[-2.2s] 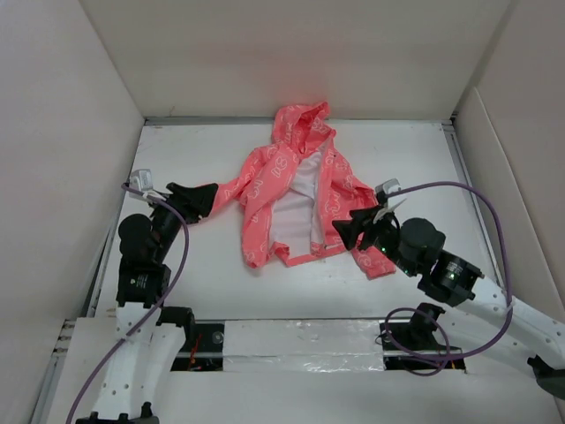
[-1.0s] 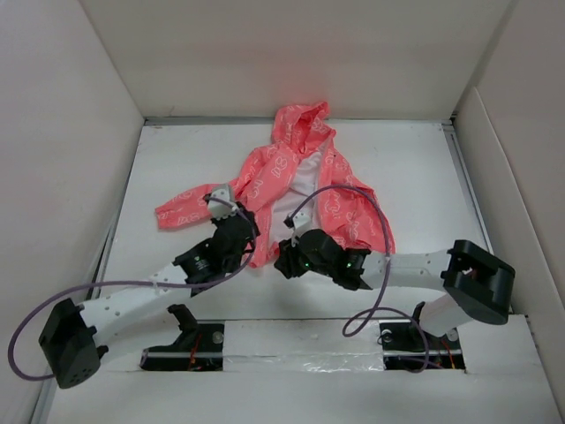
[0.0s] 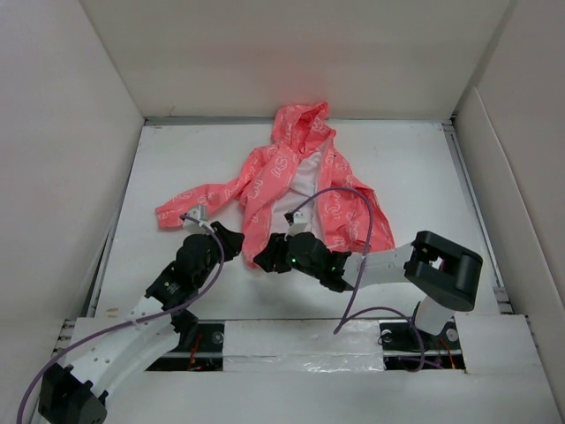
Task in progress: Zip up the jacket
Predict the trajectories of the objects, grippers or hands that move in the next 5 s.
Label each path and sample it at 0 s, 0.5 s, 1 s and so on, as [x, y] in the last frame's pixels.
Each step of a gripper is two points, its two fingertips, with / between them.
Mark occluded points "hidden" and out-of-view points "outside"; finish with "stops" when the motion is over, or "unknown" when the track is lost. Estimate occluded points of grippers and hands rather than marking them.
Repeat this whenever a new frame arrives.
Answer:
robot's left gripper: [236, 236]/[242, 234] [236, 236]/[242, 234] [237, 236]/[244, 234] [238, 236]/[244, 234] [242, 238]/[251, 235] [247, 218]/[258, 220] [261, 218]/[270, 222] [268, 220]/[274, 223] stops
robot's right gripper: [254, 257]/[263, 256] [258, 265]/[267, 264] [255, 261]/[261, 260] [256, 262]/[260, 262] [261, 244]/[261, 244] [274, 212]/[274, 212] [277, 217]/[277, 217] stops

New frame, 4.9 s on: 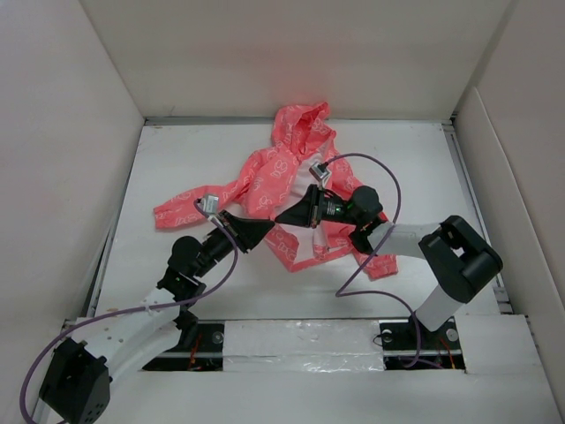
robot's left gripper: [271, 220]/[272, 221] [270, 218]/[271, 218] [273, 219]/[274, 219] [272, 221]/[274, 221] [271, 223]/[272, 223] [269, 223]/[270, 223] [258, 224]/[259, 224] [239, 215]/[241, 215] stops
robot's right gripper: [275, 219]/[275, 219] [290, 215]/[291, 216] [338, 243]/[338, 243] [330, 241]/[336, 242] [323, 237]/[329, 237] [307, 233]/[307, 233] [292, 236]/[309, 231] [313, 255]/[314, 255] [288, 256]/[294, 258] [294, 249]/[299, 253] [298, 240]/[303, 244]

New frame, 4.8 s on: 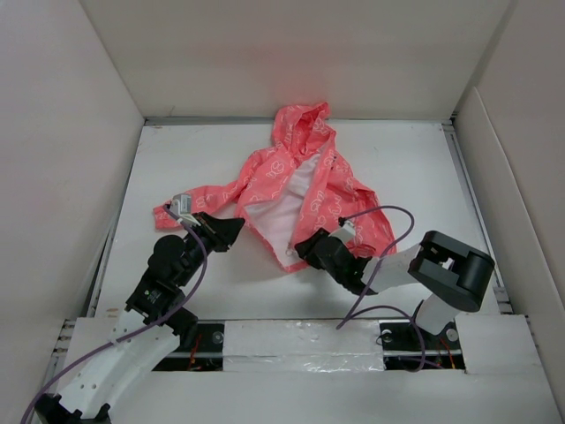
pink hooded jacket: [298, 197] [298, 197] [298, 197] [298, 197] [298, 197] [298, 197] [298, 197] [302, 200] [312, 218] [313, 219] [313, 222]
robot's left gripper: [241, 219]/[243, 218] [243, 219]/[244, 219] [244, 220]/[246, 219] [244, 221]/[245, 220] [245, 220]/[246, 220] [246, 221]/[248, 221] [244, 220]/[246, 220] [250, 215]/[252, 215] [260, 209]/[262, 208] [250, 180]/[252, 179] [245, 208]/[247, 208]
robot's right gripper: [296, 244]/[302, 247] [299, 234]/[301, 235] [295, 236]/[300, 238] [289, 227]/[291, 228] [299, 247]/[304, 248] [288, 230]/[298, 230] [292, 232]/[296, 232] [311, 237]/[311, 237] [319, 268]/[319, 268] [319, 273]/[328, 268] [312, 278]/[324, 273]

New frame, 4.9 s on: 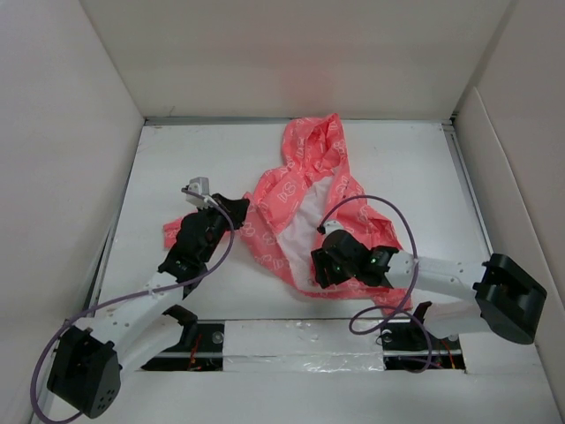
pink hooded jacket: [313, 222] [313, 223] [313, 222] [315, 210] [318, 187] [319, 199] [321, 207] stops
robot's left gripper: [245, 199]/[247, 198] [240, 218]/[242, 217] [250, 189]/[252, 188] [243, 176]/[245, 175] [237, 198]/[239, 198] [234, 202]/[236, 201] [234, 210]/[236, 210] [238, 212]/[240, 212] stops
robot's right gripper: [316, 278]/[330, 272] [314, 275]/[314, 275] [322, 301]/[322, 301] [299, 263]/[299, 263] [321, 193]/[321, 193] [316, 285]/[316, 285] [315, 279]/[326, 274] [301, 305]/[316, 303] [294, 292]/[305, 294] [305, 280]/[311, 282] [310, 279]/[312, 280]

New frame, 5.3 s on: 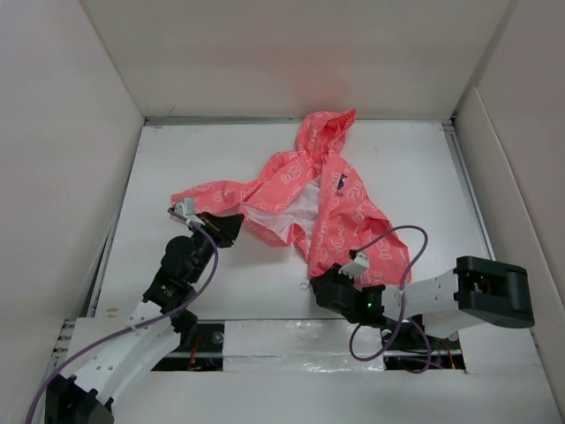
pink hooded jacket: [322, 208] [319, 208] [308, 211] stops
robot's left gripper: [240, 214]/[241, 214] [246, 210]/[248, 209] [256, 194]/[258, 194] [267, 198]/[269, 198] [279, 200]/[281, 200] [275, 198]/[276, 198] [282, 198]/[283, 198] [284, 199]/[285, 199] [285, 199]/[286, 199] stops
robot's right gripper: [312, 279]/[312, 279] [310, 253]/[310, 253] [299, 199]/[299, 199] [291, 206]/[291, 206] [289, 211]/[289, 211] [301, 198]/[301, 198] [295, 201]/[295, 201] [297, 199]/[297, 199] [299, 199]/[299, 199] stops

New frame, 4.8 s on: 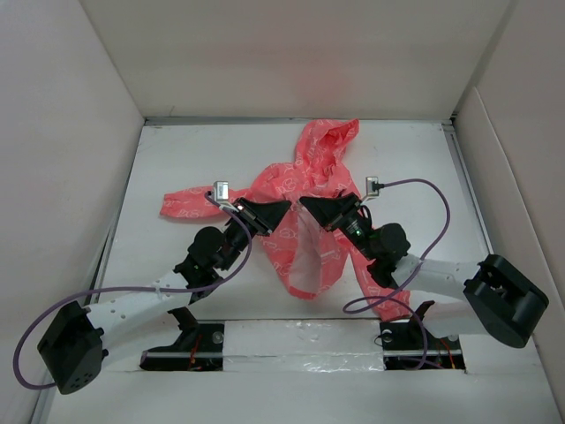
robot's left gripper: [288, 200]/[289, 200] [289, 201]/[291, 201] [293, 204]/[295, 204] [295, 205]/[296, 205] [290, 204]/[292, 205] [283, 212]/[285, 213] [287, 229]/[288, 229] [286, 234]/[288, 235] stops
robot's right gripper: [301, 196]/[301, 196] [301, 196]/[301, 196] [302, 195]/[302, 195] [302, 192]/[302, 192] [294, 186]/[294, 186] [286, 193]/[286, 193] [300, 201]/[304, 201] [302, 233]/[308, 231] [292, 244]/[296, 242] stops

